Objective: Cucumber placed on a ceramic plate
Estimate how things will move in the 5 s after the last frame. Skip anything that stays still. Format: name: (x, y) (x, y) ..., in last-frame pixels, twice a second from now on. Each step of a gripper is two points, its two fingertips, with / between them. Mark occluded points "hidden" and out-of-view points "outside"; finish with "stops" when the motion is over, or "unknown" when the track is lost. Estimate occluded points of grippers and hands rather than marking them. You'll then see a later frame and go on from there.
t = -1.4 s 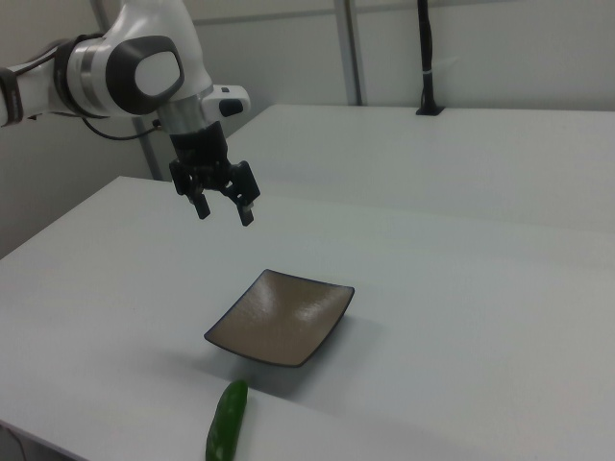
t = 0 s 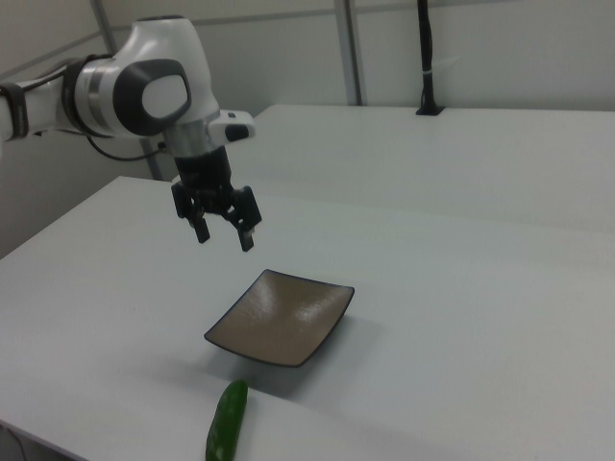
green cucumber: (227, 424) (227, 424) (227, 424) (227, 424) (225, 423) (220, 417) (220, 392) (229, 339) (245, 317) (268, 320) (278, 321)
gripper: (248, 249)/(208, 242) (254, 284)/(209, 277) (252, 359)/(202, 351) (250, 412)/(199, 403) (254, 435)/(207, 429) (244, 436)/(220, 433) (216, 408)/(191, 406) (233, 333)/(209, 333) (262, 323)/(240, 321) (285, 315)/(242, 308) (294, 268)/(254, 260)

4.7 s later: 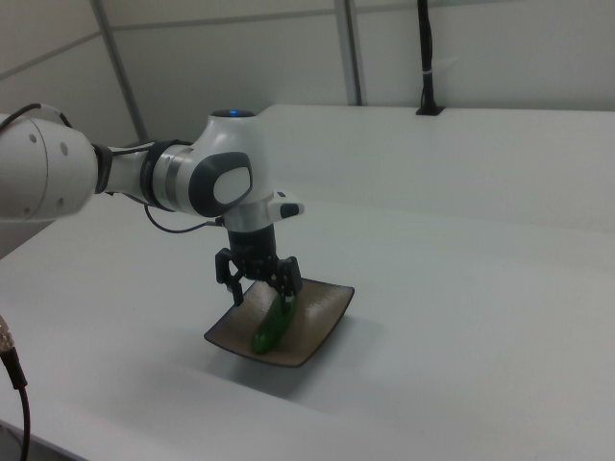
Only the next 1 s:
gripper: (286, 312)/(243, 305) (296, 250)/(257, 240) (279, 219)/(241, 205)

